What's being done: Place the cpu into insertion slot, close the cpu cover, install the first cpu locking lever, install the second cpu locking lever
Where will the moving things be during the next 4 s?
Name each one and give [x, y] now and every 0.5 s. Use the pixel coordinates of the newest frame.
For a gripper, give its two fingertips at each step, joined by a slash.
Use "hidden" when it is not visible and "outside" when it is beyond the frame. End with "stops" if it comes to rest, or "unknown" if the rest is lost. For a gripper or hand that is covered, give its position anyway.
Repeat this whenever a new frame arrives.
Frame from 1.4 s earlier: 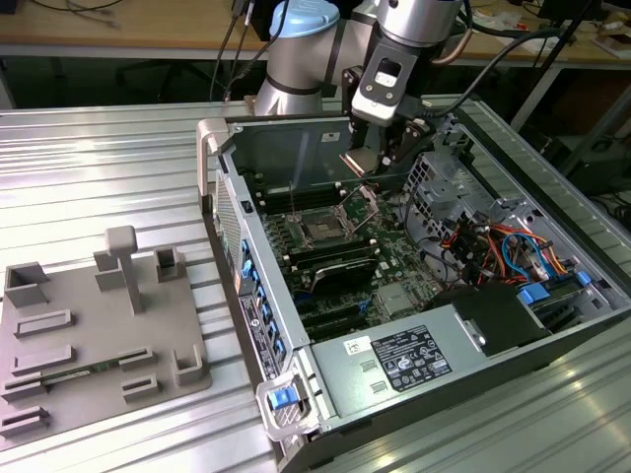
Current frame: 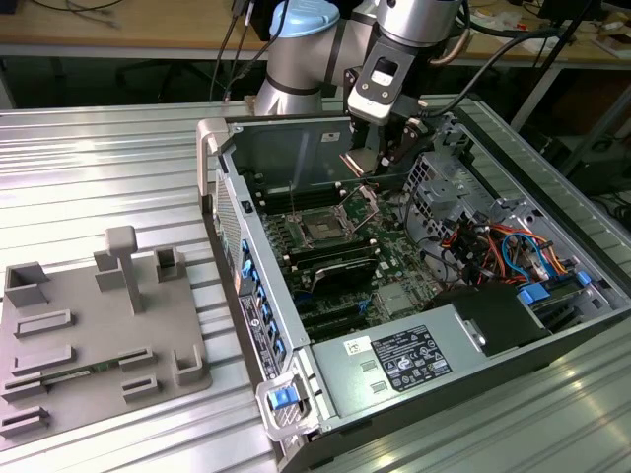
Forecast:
square CPU chip: [361, 163] [361, 163] [361, 163] [360, 164] [358, 166] [357, 168] [356, 170] stops
gripper: [379, 168]/[359, 147] [379, 168]/[359, 147] [379, 168]/[359, 147] [378, 171]/[359, 149] [376, 174]/[358, 151] [375, 174]/[358, 152] [375, 174]/[358, 152] [375, 175]/[358, 152] [372, 179]/[357, 156]

